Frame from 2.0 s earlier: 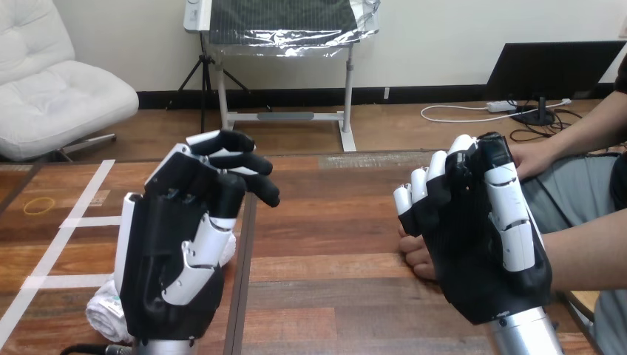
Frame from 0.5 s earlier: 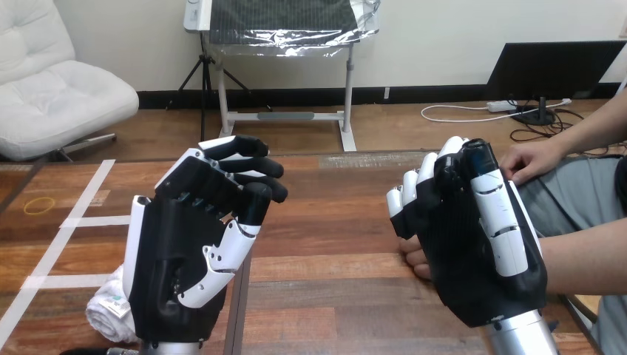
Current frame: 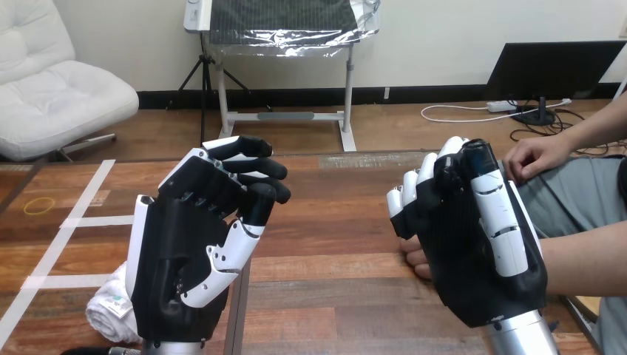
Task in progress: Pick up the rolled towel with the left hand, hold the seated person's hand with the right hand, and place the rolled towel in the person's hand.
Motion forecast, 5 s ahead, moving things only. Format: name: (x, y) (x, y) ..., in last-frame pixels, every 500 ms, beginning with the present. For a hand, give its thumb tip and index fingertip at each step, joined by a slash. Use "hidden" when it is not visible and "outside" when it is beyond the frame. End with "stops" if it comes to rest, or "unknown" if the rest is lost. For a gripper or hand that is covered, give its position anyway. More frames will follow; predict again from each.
left robot hand: (264, 187)/(271, 150) (265, 186)/(271, 148) (266, 186)/(271, 147) (269, 186)/(274, 146) (272, 186)/(276, 146) (275, 186)/(278, 145) (277, 186)/(279, 145) (282, 187)/(280, 144) (289, 189)/(284, 144) (296, 192)/(287, 144) (298, 192)/(291, 144)
right robot hand: (474, 143)/(450, 175) (474, 144)/(451, 176) (475, 145)/(452, 177) (475, 146)/(452, 177) (474, 147)/(452, 178) (475, 148)/(452, 179) (478, 148)/(456, 179) (479, 150)/(456, 181) (474, 153)/(450, 183) (470, 154)/(447, 184) (449, 159)/(431, 191)
human hand on the right: (522, 177)/(514, 179) (524, 170)/(516, 178) (526, 170)/(519, 177) (530, 170)/(522, 178) (534, 170)/(526, 178) (536, 172)/(528, 179) (533, 177)/(526, 181) (529, 177)/(523, 182) (526, 177)/(519, 183) stops

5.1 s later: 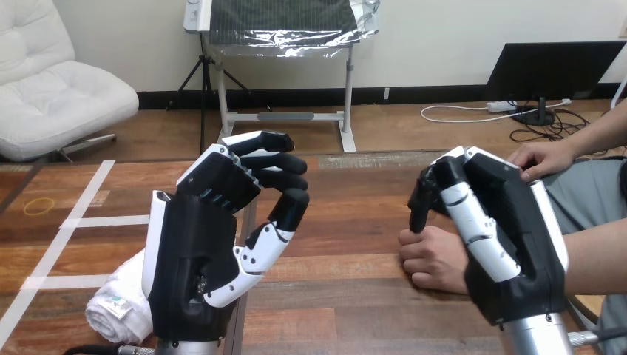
left robot hand: (299, 192)/(292, 144) (275, 187)/(279, 136) (278, 190)/(285, 130) (279, 190)/(286, 127) (286, 193)/(289, 128) (313, 205)/(300, 132) (308, 202)/(284, 122) (302, 199)/(268, 113) (297, 197)/(254, 106) stops
right robot hand: (444, 161)/(427, 192) (437, 167)/(390, 164) (425, 181)/(381, 140) (436, 181)/(393, 133) (438, 184)/(391, 135) (434, 189)/(386, 142) (432, 192)/(383, 148) (431, 195)/(380, 155) stops

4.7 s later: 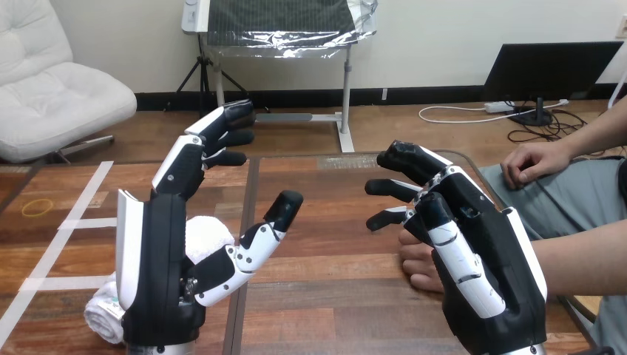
left robot hand: (294, 195)/(252, 105) (298, 197)/(256, 107) (300, 198)/(259, 110) (299, 200)/(260, 112) (309, 207)/(270, 118) (296, 205)/(252, 113) (288, 201)/(241, 109) (284, 198)/(233, 106) (279, 195)/(226, 103) (277, 194)/(222, 102) (276, 194)/(218, 102)

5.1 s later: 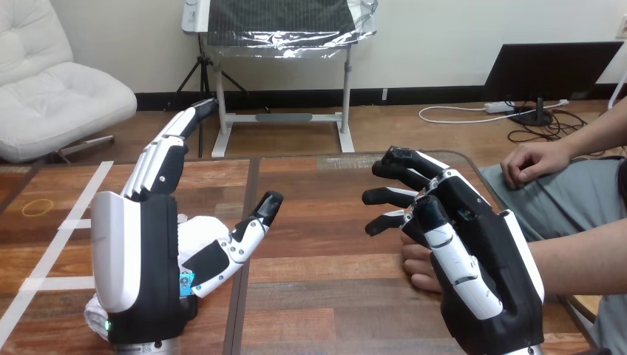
left robot hand: (276, 194)/(218, 102) (276, 193)/(215, 101) (275, 192)/(213, 100) (275, 192)/(213, 100) (274, 192)/(213, 100) (265, 202)/(197, 109) (231, 235)/(150, 146) (211, 287)/(125, 205) (213, 291)/(130, 217) (216, 295)/(135, 229) (215, 300)/(137, 237)
human hand on the right: (518, 177)/(513, 183) (518, 177)/(513, 183) (518, 177)/(513, 183) (518, 177)/(513, 183) (518, 177)/(513, 183) (518, 177)/(513, 183) (522, 178)/(516, 185) (532, 182)/(526, 189) stops

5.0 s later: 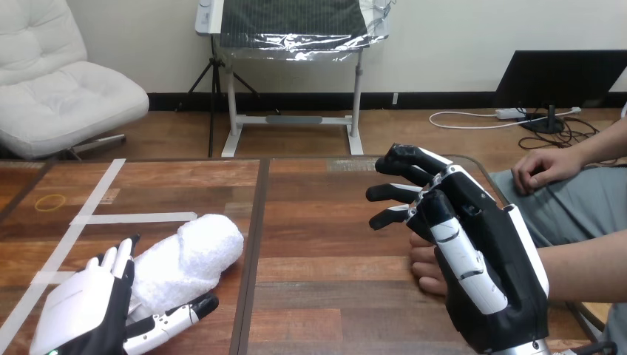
rolled white towel: (171, 277) (171, 277) (171, 277) (171, 277) (171, 277) (170, 275) (168, 273) (168, 270) (167, 268) stops
left robot hand: (215, 300)/(137, 237) (218, 296)/(143, 234) (225, 291)/(148, 220) (224, 290)/(152, 215) (222, 289)/(156, 214) (216, 285)/(159, 213) (207, 287)/(161, 219) (198, 293)/(159, 227) (193, 293)/(156, 231) (193, 290)/(153, 231) (194, 287)/(152, 231)

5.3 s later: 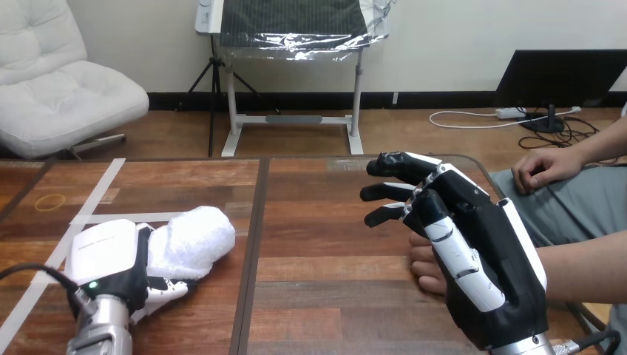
rolled white towel: (165, 265) (169, 268) (185, 270) (194, 270) (201, 263) (210, 254) (228, 246) (251, 228) (272, 211) (287, 209) (296, 212)
left robot hand: (195, 284)/(152, 229) (198, 287)/(160, 230) (211, 292)/(176, 234) (220, 292)/(186, 235) (227, 286)/(189, 231) (237, 278)/(190, 225) (260, 271)/(200, 217) (285, 259)/(217, 198) (309, 249)/(233, 180) (324, 251)/(246, 176) (332, 256)/(255, 178)
right robot hand: (428, 193)/(368, 169) (428, 193)/(368, 175) (427, 194)/(368, 180) (426, 194)/(368, 185) (427, 193)/(371, 186) (430, 190)/(375, 183) (435, 186)/(385, 169) (437, 189)/(403, 160) (435, 192)/(419, 151) (430, 216)/(427, 147) (433, 243)/(430, 158)
human hand on the left: (414, 236)/(420, 247) (413, 235)/(419, 246) (412, 235)/(418, 246) (411, 235)/(417, 246) (406, 237)/(411, 249) (398, 240)/(401, 253) stops
human hand on the right: (531, 182)/(525, 189) (533, 182)/(527, 189) (532, 184)/(526, 190) (529, 187)/(523, 191) (527, 191)/(520, 191) (524, 194)/(516, 191) (522, 187)/(515, 188) (517, 176)/(508, 178) (512, 167)/(503, 170) outside outside

